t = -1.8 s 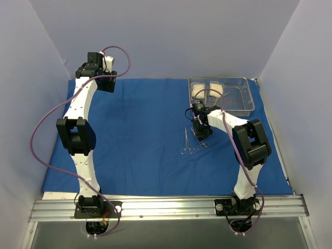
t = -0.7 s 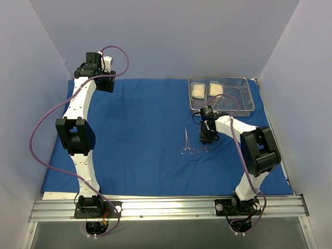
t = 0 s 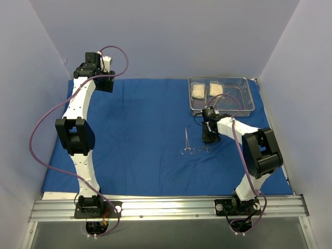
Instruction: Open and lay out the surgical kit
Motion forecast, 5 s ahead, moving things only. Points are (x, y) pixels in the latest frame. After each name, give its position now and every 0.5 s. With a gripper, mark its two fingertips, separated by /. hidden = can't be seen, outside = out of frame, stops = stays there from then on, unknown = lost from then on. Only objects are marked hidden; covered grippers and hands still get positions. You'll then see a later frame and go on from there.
right gripper: (204, 143)/(207, 144) (203, 145)/(206, 145) (203, 145)/(206, 145) (202, 145)/(206, 144) (202, 144)/(207, 143) (200, 129)/(206, 128) (216, 90)/(222, 91) (212, 100)/(218, 101) (211, 104)/(216, 105) (212, 104)/(215, 105) (212, 101)/(215, 101)

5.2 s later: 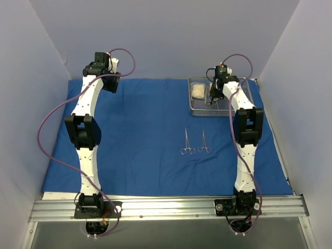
blunt steel scissors: (214, 98) (213, 110) (214, 118) (216, 127) (218, 135) (219, 143) stops
left gripper: (104, 90)/(115, 93) (108, 89)/(119, 92) (108, 89)/(120, 92) (107, 90)/(119, 93) (107, 91)/(119, 94) (106, 92)/(118, 94) (113, 92)/(125, 95) (121, 93)/(132, 95) (121, 92)/(132, 94) (120, 92)/(131, 94) (118, 91)/(129, 93)
right gripper: (212, 98)/(215, 99) (212, 108)/(214, 109) (212, 108)/(215, 109) (212, 105)/(217, 106) (212, 101)/(218, 103) (213, 98)/(219, 100) (212, 96)/(219, 98) (212, 99)/(217, 100) (214, 100)/(219, 101) (217, 100)/(220, 102) (219, 101)/(222, 102)

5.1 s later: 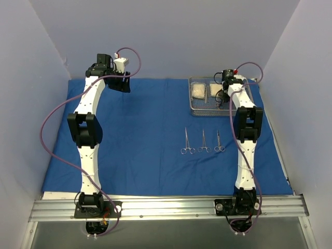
left gripper: (118, 91)/(129, 93) (117, 91)/(128, 93) (117, 90)/(128, 92) (114, 89)/(125, 91) (110, 88)/(122, 89) stops
right gripper: (220, 101)/(223, 102) (224, 93)/(228, 95) (228, 85)/(233, 88) (222, 89)/(226, 92) (216, 96)/(220, 99) (217, 97)/(219, 100) (218, 96)/(220, 99) (215, 97)/(218, 100) (211, 100)/(215, 102) (212, 96)/(215, 98) (213, 99)/(216, 101)

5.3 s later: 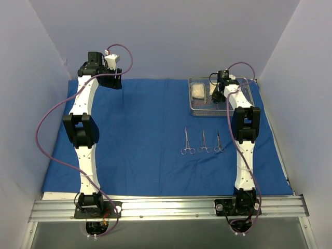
pointed steel scissors: (219, 98) (219, 98) (219, 99) (219, 101) (220, 102) (221, 101) (226, 100) (232, 97) (233, 93) (228, 124) (233, 139)
left gripper: (109, 88)/(121, 89) (109, 88)/(121, 89) (110, 88)/(121, 90) (110, 89)/(122, 90) (110, 89)/(122, 91) (110, 89)/(122, 91) (110, 89)/(122, 91) (110, 89)/(122, 91) (110, 90)/(122, 91) (110, 94)/(121, 96) (106, 102)/(118, 104)
right gripper: (214, 101)/(216, 102) (213, 100)/(216, 102) (214, 100)/(217, 102) (216, 100)/(219, 102) (217, 100)/(221, 102) (220, 102)/(222, 103) (224, 102)/(227, 103) (230, 98)/(233, 99) (231, 94)/(233, 95) (227, 124)/(229, 125) (231, 139)/(234, 139)

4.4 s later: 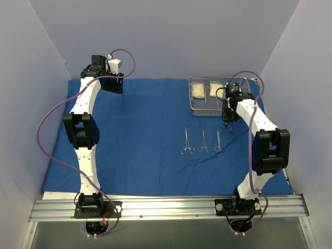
pointed steel scissors: (227, 121) (232, 136) (233, 141) stops
left gripper: (110, 92)/(122, 94) (107, 100)/(118, 102) (106, 102)/(117, 104) (103, 103)/(114, 105) (104, 107)/(115, 109) (104, 110)/(115, 112) (104, 113)/(115, 115) stops
right gripper: (226, 121)/(228, 122) (230, 136)/(233, 136) (231, 142)/(234, 142) (235, 141)/(240, 141) (246, 138)/(251, 140) (254, 144)/(258, 146) (260, 153)/(264, 155) (258, 153)/(262, 155) (263, 158)/(265, 160) (256, 143)/(261, 147) (248, 147)/(253, 152)

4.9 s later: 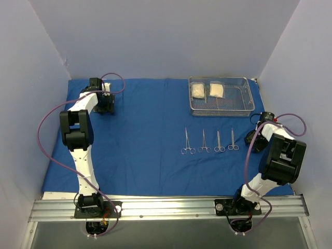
left gripper: (101, 113)/(113, 114) (101, 113)/(113, 114) (100, 113)/(111, 114) (100, 113)/(111, 114) (99, 101)/(111, 102) (106, 90)/(117, 92) (111, 91)/(123, 93) (114, 92)/(125, 94) stops
right gripper: (248, 147)/(253, 152) (252, 148)/(255, 150) (257, 150)/(259, 152) (259, 151)/(261, 153) (239, 94)/(246, 98) (204, 94)/(211, 95) (204, 95)/(210, 96) (205, 97)/(211, 98) (205, 99)/(210, 100) stops

